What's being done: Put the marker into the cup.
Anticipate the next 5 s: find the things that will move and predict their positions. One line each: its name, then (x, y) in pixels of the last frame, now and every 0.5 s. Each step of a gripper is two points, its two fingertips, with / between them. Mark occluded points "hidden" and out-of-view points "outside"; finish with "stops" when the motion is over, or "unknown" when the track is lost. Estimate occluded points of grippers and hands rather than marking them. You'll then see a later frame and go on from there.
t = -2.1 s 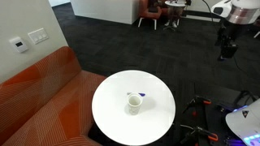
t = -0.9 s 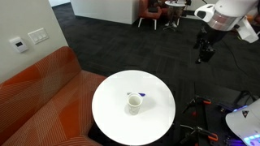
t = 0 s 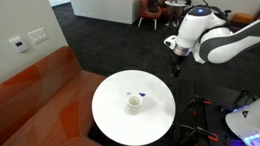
gripper: (170, 65)/(171, 76) (166, 68)/(168, 79) (162, 72)/(165, 83) (154, 79)/(156, 89) (149, 80)/(151, 90) (146, 82)/(147, 91) (142, 84)/(142, 93) (139, 85)/(139, 95) (136, 87)/(136, 96) (134, 90)/(134, 94) (133, 91)/(133, 92)

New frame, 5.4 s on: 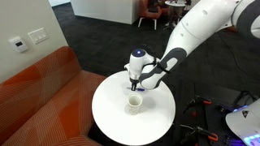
gray marker with blue cap: (135, 89) (134, 85) (135, 81) (138, 76) (137, 76) (132, 79) (128, 81) (126, 81) (125, 82) (125, 84) (127, 86)
gripper: (134, 88)/(133, 90) (132, 84)/(132, 86) (132, 80)/(131, 82) (137, 73)/(136, 75) (137, 73)/(136, 75) (130, 77)/(129, 79) (125, 80)/(124, 82) (122, 80)/(122, 82) (123, 83)/(124, 84) (122, 84)/(123, 85) (119, 84)/(120, 86)

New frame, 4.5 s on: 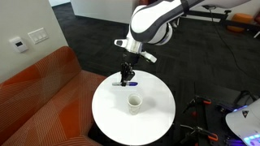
gray marker with blue cap: (125, 84) (127, 86) (130, 87) (132, 89) (134, 91) (134, 91) (133, 92) (134, 93) (134, 94) (134, 96) (135, 101)
gripper: (122, 84)/(123, 85) (119, 84)/(121, 86) (126, 87)/(129, 87) (131, 92)/(135, 92) (131, 92)/(135, 93) (131, 91)/(135, 91) (130, 92)/(134, 93) (132, 93)/(135, 93) (132, 94)/(135, 94) (132, 96)/(135, 96) (130, 97)/(135, 97)

